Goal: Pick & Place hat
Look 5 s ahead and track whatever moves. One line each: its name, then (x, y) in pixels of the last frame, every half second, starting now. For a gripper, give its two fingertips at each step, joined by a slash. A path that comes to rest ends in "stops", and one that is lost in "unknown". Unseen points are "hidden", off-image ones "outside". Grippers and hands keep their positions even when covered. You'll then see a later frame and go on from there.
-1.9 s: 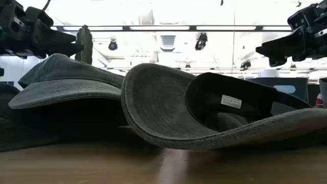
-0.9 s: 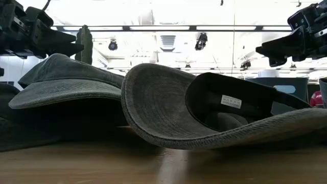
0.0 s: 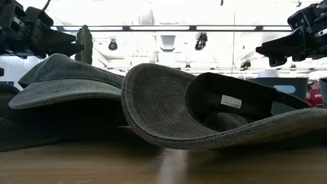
teal plastic bin: (270, 100) (270, 100) (270, 100) (270, 100) (270, 100) (273, 100) (279, 99) stops
robot's right gripper: (262, 47)/(257, 50) (262, 47)/(257, 50) (262, 47)/(257, 50) (262, 47)/(257, 50) (262, 47)/(257, 50) (261, 43)/(257, 50) (252, 34)/(251, 42) outside/(253, 8) (207, 15)/(206, 26) (199, 45)/(186, 56) (194, 62)/(176, 76)

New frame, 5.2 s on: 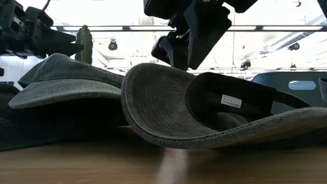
charcoal visor with white label: (225, 108) (227, 116) (243, 71) (249, 64) (255, 57) (261, 55) (270, 70) (277, 83) (281, 93) stops
robot's right gripper: (192, 66)/(179, 76) (193, 86)/(192, 86) (211, 40)/(211, 40) (240, 21)/(240, 21) (250, 13)/(250, 13) (273, 40)/(273, 40) (283, 60)/(283, 60) (284, 66)/(284, 66) (275, 66)/(283, 67) (264, 42)/(271, 45) (294, 41)/(283, 52)

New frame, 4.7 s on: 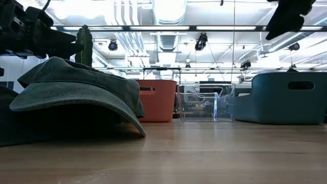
light gray visor: hidden hidden hidden hidden hidden hidden hidden (258, 56) (204, 50) (203, 86) (205, 103)
robot's right gripper: (267, 32)/(267, 40) (309, 48)/(292, 60) outside/(305, 59) outside outside outside outside (267, 61)/(267, 61) (203, 33)/(203, 33) (213, 75)/(213, 75) (206, 84)/(211, 85)

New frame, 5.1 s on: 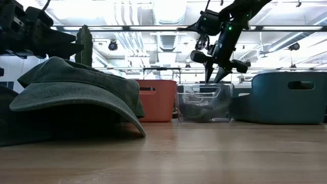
gray-green denim visor: (78, 91) (78, 91) (78, 91) (78, 91) (78, 91) (79, 91) (85, 87) (86, 72) (93, 50) (151, 26) (191, 45)
robot's right gripper: (205, 83)/(212, 85) (188, 54)/(193, 60) (166, 39)/(171, 51) (152, 49)/(163, 68) (119, 67)/(138, 97) (86, 70)/(105, 110) (105, 84)/(121, 113) (120, 70)/(128, 83) outside outside (204, 28)/(204, 28)

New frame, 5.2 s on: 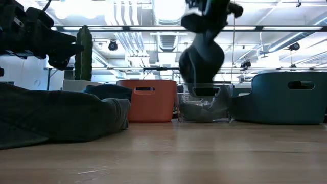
gray-green denim visor: (201, 64) (201, 84) stops
dark gray denim visor: (54, 117) (54, 117) (54, 117) (54, 117) (54, 117) (54, 117) (56, 116) (66, 116) (89, 117) (95, 118) (98, 115)
robot's left gripper: (82, 51)/(75, 45) (82, 51)/(75, 45) (83, 46)/(76, 39) (82, 41)/(78, 26) (75, 39)/(73, 24) (47, 35)/(47, 16) (8, 66)/(14, 47) outside/(6, 57) outside outside (32, 118)/(50, 98)
robot's right gripper: (206, 45)/(206, 45) (207, 73)/(207, 73) (199, 73)/(204, 69) (198, 36)/(204, 37) (171, 19)/(179, 29) (123, 34)/(138, 50) (97, 84)/(116, 98) (114, 120)/(134, 129) (152, 138)/(174, 143) (155, 141)/(176, 144) (142, 138)/(164, 144)

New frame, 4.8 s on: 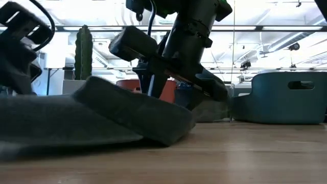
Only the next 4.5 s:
gray-green denim visor: (200, 83) (200, 83) (200, 83) (200, 83) (203, 83) (205, 83) (209, 84) (207, 88) (203, 88) (202, 88)
dark gray denim visor: (96, 118) (102, 112) (107, 106) (112, 100) (157, 64) (201, 28) (233, 20) (250, 45) (255, 68) (261, 71)
robot's left gripper: (10, 118)/(30, 98) (51, 113)/(66, 92) (67, 100)/(76, 83) (94, 57)/(94, 57) (141, 6)/(141, 6) outside outside (238, 18)/(238, 18) (244, 52)/(245, 51) (254, 56)/(257, 54)
robot's right gripper: (150, 140)/(172, 145) (127, 131)/(149, 140) (119, 127)/(141, 136) (137, 89)/(154, 98) (249, 30)/(262, 35) (315, 76)/outside outside outside outside outside

